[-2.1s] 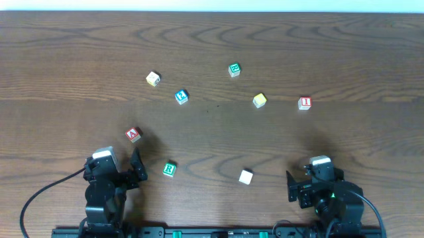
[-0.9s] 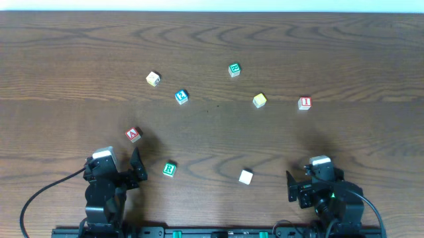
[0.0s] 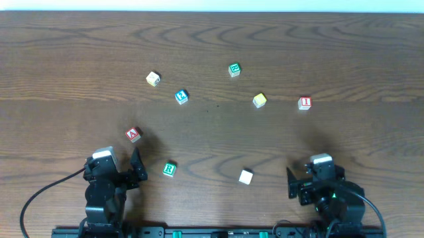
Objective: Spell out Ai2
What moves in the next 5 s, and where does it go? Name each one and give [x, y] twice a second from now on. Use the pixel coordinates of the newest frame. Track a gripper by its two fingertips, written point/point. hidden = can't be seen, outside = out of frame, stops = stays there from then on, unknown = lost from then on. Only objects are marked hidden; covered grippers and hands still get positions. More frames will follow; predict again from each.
robot's right gripper: [288, 169]/[321, 161] [274, 155]/[297, 145] [309, 114]/[331, 123] [311, 80]/[339, 90] [298, 91]/[326, 93] [299, 101]/[319, 100] [299, 98]/[314, 97] [298, 103]/[310, 102] [299, 102]/[307, 102] [261, 67]/[268, 66] [212, 80]/[220, 79]

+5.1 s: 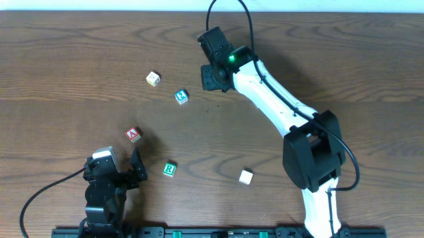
robot's right gripper: [212, 82]/[220, 81] [215, 96]/[222, 97] [216, 101]/[224, 101] [214, 102]/[222, 102] [214, 103]/[221, 103] [212, 102]/[224, 102] [198, 78]/[217, 73] [179, 93]/[193, 82] [172, 105]/[185, 92] [177, 103]/[188, 93] [180, 101]/[185, 95]

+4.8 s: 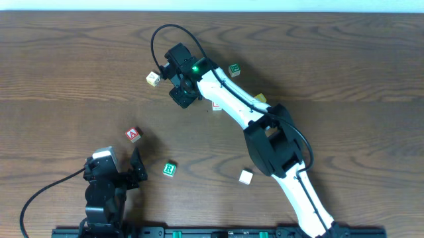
robot's right gripper: [179, 101]/[185, 95] [181, 92]/[187, 88] [247, 64]/[254, 62] [230, 91]/[237, 90] [229, 99]/[235, 99] [226, 106]/[233, 106] [225, 106]/[232, 105] [226, 104]/[233, 103] [224, 103]/[235, 103] [225, 95]/[241, 95] [234, 40]/[234, 40]

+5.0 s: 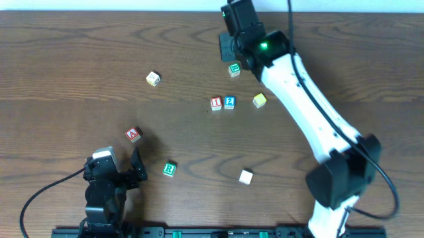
robot's left gripper: [104, 155]/[136, 149] [104, 155]/[136, 149] [122, 147]/[147, 141] [119, 146]/[140, 131] [124, 130]/[147, 108] [133, 121]/[153, 98] [131, 148]/[149, 121] [129, 147]/[145, 128] [128, 144]/[141, 131] [132, 140]/[139, 133] [132, 136]/[138, 130]
robot's right gripper: [234, 40]/[234, 40] [224, 63]/[224, 63] [228, 104]/[234, 101] [238, 109]/[271, 93] [263, 85]/[302, 76] [293, 68]/[334, 65] [294, 68]/[333, 67] stops

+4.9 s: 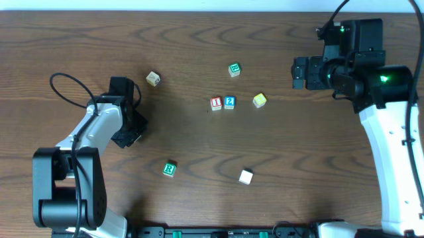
red letter A block: [134, 134] hidden hidden hidden hidden hidden hidden hidden hidden [203, 104] [203, 104]
robot's left gripper: [132, 139]/[138, 133] [146, 87]/[154, 83] [186, 96]/[194, 95] [197, 101]/[205, 102] [198, 103]/[205, 104] [198, 107]/[206, 108] [199, 106]/[208, 106] [196, 107]/[209, 108] [193, 116]/[207, 116] [190, 85]/[191, 85] [187, 96]/[187, 96]
robot's right gripper: [292, 69]/[330, 67] [292, 66]/[330, 64] [292, 64]/[330, 62] [292, 64]/[330, 62] [292, 63]/[330, 62] [292, 63]/[330, 61] [292, 63]/[330, 62] [292, 63]/[330, 62] [291, 63]/[329, 62] [261, 91]/[261, 91] [239, 106]/[239, 106]

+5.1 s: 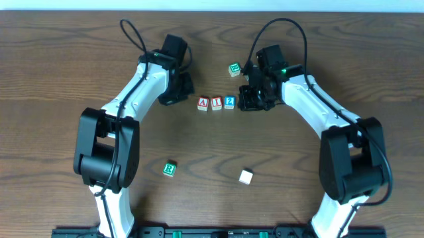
robot's left gripper: [183, 98]/[184, 98] [190, 99]/[191, 99] [194, 100]/[194, 100] [197, 103]/[198, 103] [198, 103]/[198, 103] [200, 102]/[201, 102] [195, 104]/[195, 104] [176, 80]/[176, 80] [161, 105]/[164, 105] [145, 121]/[178, 115] [132, 126]/[168, 121]
robot's right gripper: [239, 106]/[239, 106] [238, 103]/[238, 103] [240, 101]/[240, 101] [239, 101]/[239, 101] [233, 102]/[233, 102] [233, 103]/[233, 103] [238, 104]/[238, 104] [253, 79]/[253, 79] [272, 116]/[276, 115] [266, 142]/[304, 131] [265, 142]/[304, 131]

